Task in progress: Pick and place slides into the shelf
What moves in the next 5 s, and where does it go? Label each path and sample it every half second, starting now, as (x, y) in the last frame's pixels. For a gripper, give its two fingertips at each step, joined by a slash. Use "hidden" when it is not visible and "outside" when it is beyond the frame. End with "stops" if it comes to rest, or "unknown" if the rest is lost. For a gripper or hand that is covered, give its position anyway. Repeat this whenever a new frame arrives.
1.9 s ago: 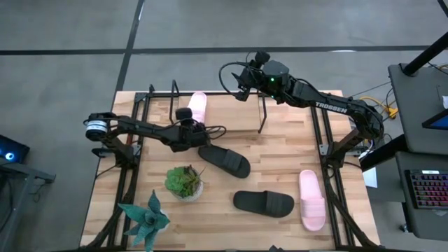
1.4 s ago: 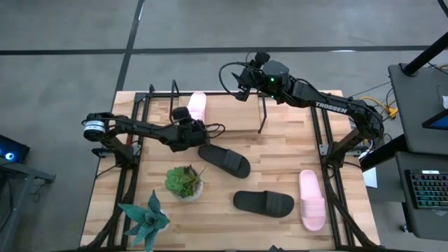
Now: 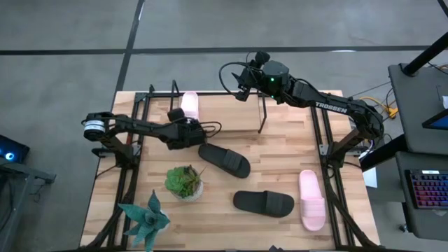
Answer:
robot's left gripper: (185, 118)/(187, 122) (188, 114)/(191, 123) (185, 116)/(189, 126) (198, 128)/(198, 140) (189, 127)/(190, 140) (186, 129)/(187, 142) (187, 129)/(188, 142) (189, 130)/(190, 143) (190, 131)/(191, 144) stops
robot's right gripper: (232, 72)/(237, 63) (232, 72)/(237, 63) (232, 72)/(237, 63) (233, 76)/(237, 67) (239, 107)/(242, 96) (246, 145)/(246, 133) (257, 172)/(256, 161) (270, 179)/(271, 169) (279, 185)/(281, 175) (287, 188)/(290, 180) (290, 185)/(294, 177)

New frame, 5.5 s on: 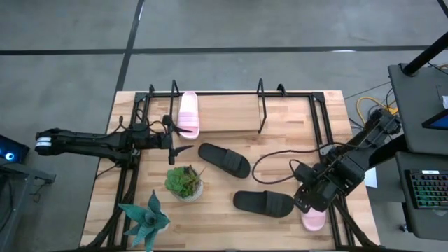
pink slide sandal: (311, 200) (311, 200) (311, 200) (311, 200) (311, 200) (311, 200) (312, 200) (312, 200) (306, 192) (297, 167) (294, 132)
black slide sandal: (264, 203) (264, 203) (264, 203) (264, 203) (264, 203) (264, 203) (264, 203) (264, 203) (260, 201) (254, 199) (254, 199)
robot's right gripper: (295, 197)/(300, 190) (301, 206)/(306, 199) (306, 201)/(313, 194) (303, 203)/(310, 196) (304, 203)/(307, 196) (307, 208)/(310, 201) (308, 210)/(310, 203) (305, 210)/(305, 210) (293, 204)/(293, 204) (285, 183)/(285, 183) (278, 138)/(278, 138)

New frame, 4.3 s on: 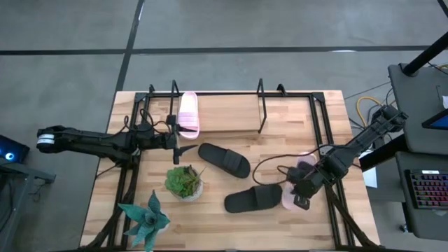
pink slide sandal: (299, 181) (295, 146) (292, 133) (279, 125) (265, 111) (259, 103) (258, 100) (258, 98) (255, 96) (248, 91) (241, 87)
robot's left gripper: (197, 132)/(198, 144) (197, 131)/(198, 143) (197, 128)/(198, 141) (207, 129)/(208, 142) (206, 122)/(208, 133) (211, 118)/(213, 123) (221, 119)/(222, 117) (227, 118)/(228, 116) (227, 118)/(227, 114) (230, 115)/(230, 112) (228, 110)/(228, 110)
robot's right gripper: (291, 193)/(291, 192) (274, 152)/(274, 152) (276, 137)/(276, 137) (264, 135)/(264, 135) (249, 118)/(249, 118) (245, 111)/(245, 111) (244, 112)/(244, 111) (246, 104)/(246, 104) (244, 106)/(244, 106) (240, 110)/(240, 110) (237, 108)/(237, 107)

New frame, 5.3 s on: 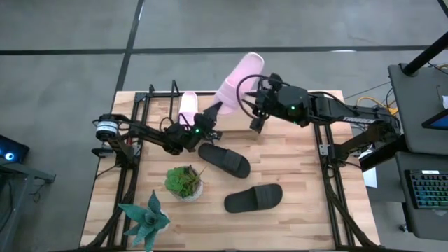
pink slide sandal: (237, 84) (224, 89) (220, 94) (221, 100) (224, 108) (226, 111) (229, 108) (230, 111) (229, 118) (227, 123) (226, 125)
robot's left gripper: (221, 104)/(222, 104) (208, 101)/(208, 101) (202, 111)/(202, 112) (204, 117)/(204, 117) (206, 123)/(207, 124) (208, 127)/(209, 128) (204, 124)/(206, 129) (198, 127)/(201, 135) (197, 124)/(201, 132) (202, 125)/(205, 132) (198, 117)/(202, 125)
robot's right gripper: (243, 99)/(245, 94) (242, 118)/(242, 112) (244, 113)/(243, 109) (244, 111)/(241, 103) (244, 104)/(241, 97) (243, 102)/(242, 98) (246, 100)/(246, 98) (248, 102)/(248, 100) (244, 109)/(243, 107) (240, 113)/(240, 111) (241, 116)/(240, 114)

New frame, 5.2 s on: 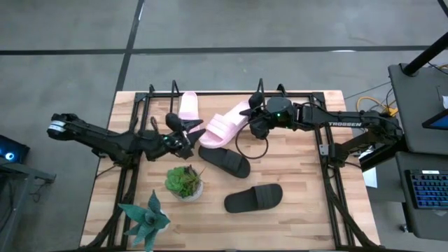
pink slide sandal: (226, 125) (228, 122) (231, 119) (227, 112) (221, 103) (217, 98) (213, 96) (213, 99) (212, 106) (210, 109) (210, 110)
robot's left gripper: (202, 121)/(205, 128) (211, 122)/(212, 130) (218, 116)/(219, 122) (217, 116)/(217, 116) (208, 107)/(208, 107) (208, 104)/(208, 104) (208, 104)/(208, 104) (210, 107)/(210, 107) (210, 113)/(210, 113) (208, 115)/(208, 115) (209, 117)/(210, 119)
robot's right gripper: (240, 116)/(240, 114) (241, 113)/(241, 111) (241, 112)/(241, 110) (241, 113)/(240, 111) (245, 101)/(248, 91) (244, 101)/(250, 91) stops

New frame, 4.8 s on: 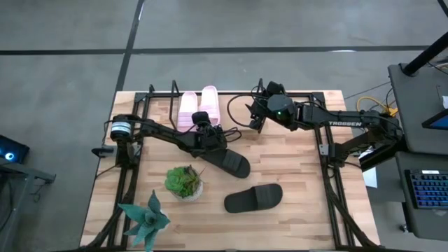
robot's left gripper: (207, 114)/(207, 115) (210, 115)/(211, 121) (211, 119)/(212, 128) (208, 117)/(210, 127) (211, 127)/(211, 138) (198, 134)/(197, 147) (190, 134)/(189, 147) (189, 135)/(188, 147) (193, 137)/(193, 149) (206, 146)/(209, 154) (218, 154)/(222, 160)
robot's right gripper: (246, 104)/(251, 94) (246, 104)/(251, 94) (246, 105)/(251, 95) (247, 106)/(251, 96) (247, 108)/(252, 98) (249, 121)/(250, 112) (260, 151)/(259, 143) (260, 173)/(258, 166) stops

